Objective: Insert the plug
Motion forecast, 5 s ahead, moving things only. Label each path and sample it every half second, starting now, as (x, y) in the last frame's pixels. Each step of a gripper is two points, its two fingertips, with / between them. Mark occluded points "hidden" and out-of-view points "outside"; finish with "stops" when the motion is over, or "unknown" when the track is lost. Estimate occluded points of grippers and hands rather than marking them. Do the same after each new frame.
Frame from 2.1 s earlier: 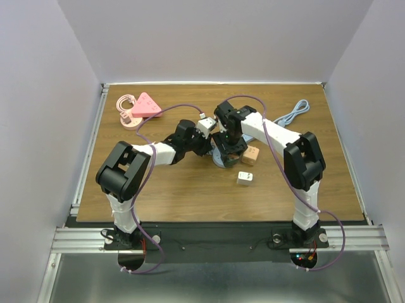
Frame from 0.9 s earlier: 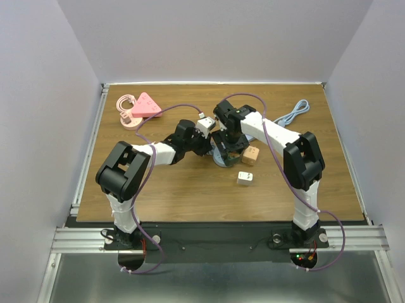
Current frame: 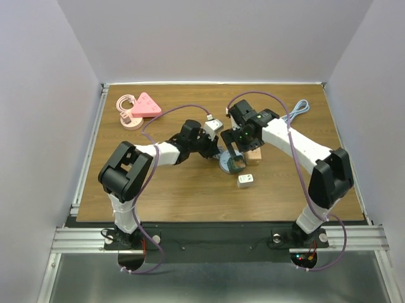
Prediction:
dark green cube plug: (237, 164) (232, 155) (232, 155) (232, 155) (232, 155) (232, 155) (232, 155) hidden hidden hidden hidden
round light blue power socket: (231, 162) (225, 155) (225, 155) (225, 155) (225, 155) (225, 155) (225, 155) (225, 158) (224, 159) (223, 159) hidden
robot's left gripper: (216, 148)/(218, 151) (204, 143)/(212, 147) (209, 132)/(229, 136) (220, 147)/(241, 150) (218, 151)/(238, 153) (223, 152)/(243, 154) (223, 153)/(242, 156) (223, 158)/(239, 168) (218, 162)/(237, 169) (214, 162)/(234, 166) (214, 158)/(229, 165)
robot's right gripper: (232, 156)/(250, 148) (239, 145)/(258, 140) (248, 120)/(266, 117) (249, 126)/(266, 124) (249, 124)/(265, 121) (247, 127)/(264, 124) (247, 128)/(263, 124) (247, 130)/(263, 127) (247, 132)/(263, 130) stops

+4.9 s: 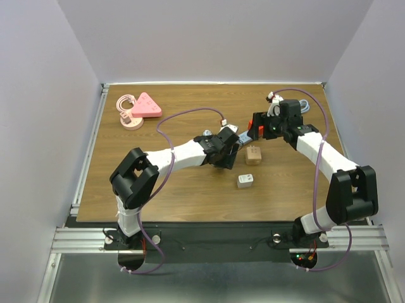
tan cube plug: (253, 155) (253, 155) (253, 156) (251, 156) (243, 158) (240, 160) (240, 159) (241, 159) (242, 159) (244, 161) (246, 136)
robot's left gripper: (214, 159)/(229, 164) (214, 158)/(227, 167) (209, 157)/(222, 166) (206, 143)/(224, 154) (202, 141)/(219, 152) (206, 139)/(222, 149) (218, 134)/(233, 144) (233, 150)/(245, 164) (230, 150)/(243, 163) (236, 157)/(244, 166) (235, 137)/(246, 143)
robot's right gripper: (247, 133)/(263, 131) (247, 141)/(264, 139) (242, 154)/(258, 151) (244, 155)/(256, 152) (237, 159)/(246, 152) (234, 157)/(246, 150) (237, 158)/(255, 153) (256, 142)/(277, 144) (261, 143)/(282, 145) (266, 139)/(288, 144) (260, 129)/(280, 135)

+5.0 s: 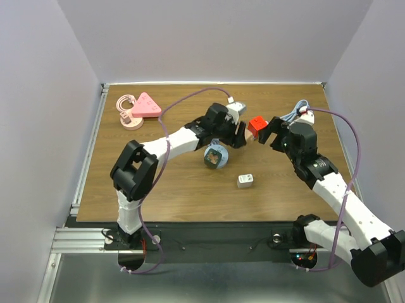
tan cube plug: (246, 136) (251, 104) (247, 109) (251, 112) (250, 113) (254, 110) (257, 111) (256, 119) (253, 131) (249, 138) (250, 135)
robot's left gripper: (235, 137)/(246, 143) (239, 108)/(252, 113) (237, 113)/(250, 117) (242, 117)/(255, 123) (241, 118)/(253, 123) (224, 121)/(242, 130) (200, 143)/(220, 150) (205, 155)/(223, 163) (209, 159)/(221, 168) (211, 159)/(220, 171) (206, 160)/(218, 176)
robot's right gripper: (260, 129)/(280, 135) (252, 115)/(265, 123) (257, 107)/(270, 111) (250, 110)/(262, 115) (248, 111)/(257, 114) (255, 104)/(266, 106) (257, 106)/(269, 107) (255, 112)/(267, 113) (251, 125)/(263, 125) (245, 133)/(257, 133) (245, 131)/(257, 130)

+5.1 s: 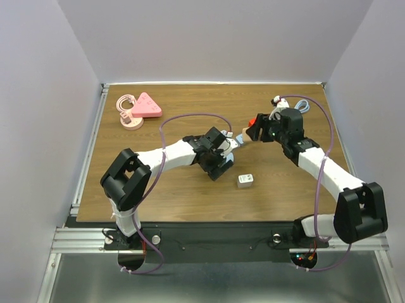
round light blue power socket: (222, 160) (222, 160) (222, 160) (217, 158) (211, 153) (208, 150) (206, 146) (207, 146) (209, 146) (211, 145) (204, 150)
tan cube plug: (250, 134) (252, 132) (252, 133) (253, 133) (248, 136) (239, 141) (230, 139) (227, 135) stops
robot's left gripper: (205, 161)/(217, 177) (204, 154)/(220, 167) (206, 156)/(223, 169) (195, 153)/(212, 165) (185, 145)/(202, 157) (174, 143)/(192, 154) (183, 139)/(202, 146) (191, 138)/(210, 143) (194, 137)/(208, 142) (197, 136)/(210, 142) (190, 142)/(204, 149)
robot's right gripper: (246, 130)/(258, 129) (249, 127)/(261, 126) (249, 128)/(261, 127) (249, 128)/(261, 126) (245, 132)/(257, 130) (232, 136)/(241, 130) (224, 136)/(231, 128) (220, 132)/(227, 123) (222, 135)/(229, 126) (223, 136)/(230, 126) (224, 135)/(232, 124)

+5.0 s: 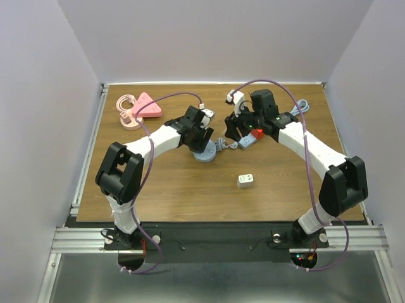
round light blue power socket: (204, 150) (215, 162) stops
tan cube plug: (230, 134) (230, 141) (232, 148) (227, 158) (223, 159) (222, 159) stops
robot's left gripper: (190, 142)/(204, 149) (201, 149)/(213, 158) (198, 148)/(214, 159) (188, 142)/(205, 147) (181, 136)/(198, 139) (182, 137)/(199, 140) (182, 138)/(200, 141) (183, 139)/(200, 142) stops
robot's right gripper: (224, 135)/(232, 124) (224, 144)/(232, 133) (227, 147)/(234, 137) (220, 158)/(227, 148) (217, 159)/(223, 148) (216, 159)/(221, 149) (216, 159)/(222, 148) (217, 159)/(224, 147) (217, 159)/(224, 147) stops

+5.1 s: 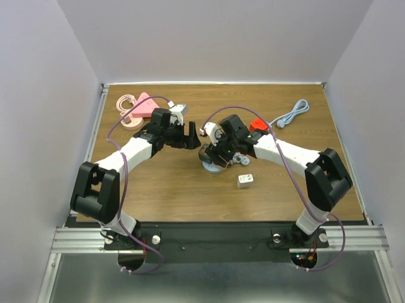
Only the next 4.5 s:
dark green cube plug: (207, 153) (209, 153) (210, 153) (210, 153) (212, 153) (212, 152) (214, 150) (215, 151) (215, 151) (212, 150)
robot's left gripper: (184, 141)/(200, 144) (184, 141)/(200, 144) (184, 142)/(201, 144) (187, 140)/(203, 143) (189, 141)/(205, 144) (197, 142)/(212, 146) (198, 147)/(213, 150) (205, 149)/(215, 151) (207, 148)/(215, 150) (202, 148)/(216, 150)

